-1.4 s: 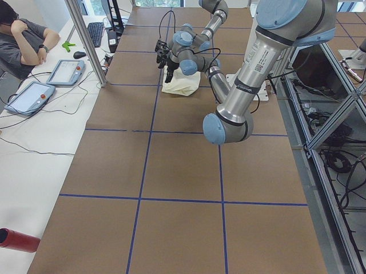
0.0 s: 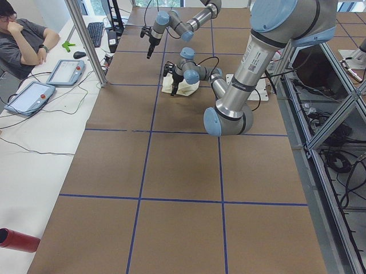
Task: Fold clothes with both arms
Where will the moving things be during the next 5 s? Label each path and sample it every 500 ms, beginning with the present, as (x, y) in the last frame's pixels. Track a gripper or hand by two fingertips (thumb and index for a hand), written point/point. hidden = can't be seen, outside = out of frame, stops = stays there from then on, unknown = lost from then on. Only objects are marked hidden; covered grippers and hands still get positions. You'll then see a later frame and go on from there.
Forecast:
robot's left gripper: (172, 95)/(173, 86) (173, 95)/(174, 86) (167, 95)/(168, 86) (155, 94)/(157, 85) (169, 87)/(171, 75) (187, 88)/(189, 76) (186, 90)/(189, 78) (187, 93)/(189, 82) (188, 91)/(190, 81) (192, 91)/(194, 82) (194, 92)/(195, 91)

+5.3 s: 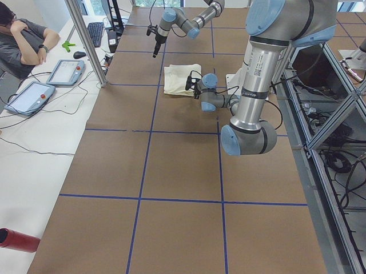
human hand on the left: (14, 22)/(22, 26) (14, 23)/(22, 27) (14, 23)/(22, 27) (14, 22)/(22, 26) (15, 21)/(22, 25) (15, 19)/(22, 24) (13, 19)/(20, 23) (11, 19)/(18, 22) (10, 19)/(16, 21) (5, 19)/(12, 20) (1, 18)/(8, 19)
robot's left gripper: (194, 92)/(195, 92) (196, 92)/(198, 83) (197, 87)/(199, 74) (196, 91)/(197, 79) (195, 95)/(196, 82) (194, 91)/(196, 78) (191, 82)/(192, 70) (181, 82)/(184, 71) (168, 95)/(175, 85) (160, 128)/(170, 116) (169, 182)/(175, 164)
robot's right gripper: (154, 58)/(156, 51) (154, 58)/(156, 51) (154, 58)/(156, 51) (154, 58)/(156, 51) (154, 58)/(156, 51) (155, 58)/(157, 51) (157, 53)/(159, 47) (162, 35)/(162, 28) (169, 12)/(167, 7) (183, 6)/(181, 1) (189, 6)/(188, 2)

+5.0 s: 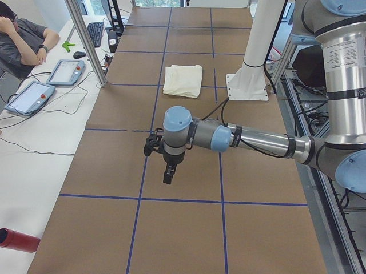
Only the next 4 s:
human hand on the left: (1, 18)/(8, 19) (1, 19)/(6, 19) (2, 21)/(4, 18) (2, 21)/(3, 16) (2, 20)/(5, 12) (2, 18)/(7, 9) (4, 19)/(10, 14) (6, 19)/(13, 19) (8, 22)/(16, 20)
robot's left gripper: (168, 180)/(175, 162) (172, 196)/(180, 177) (174, 199)/(181, 179) (184, 205)/(189, 185) (182, 202)/(187, 181) stops

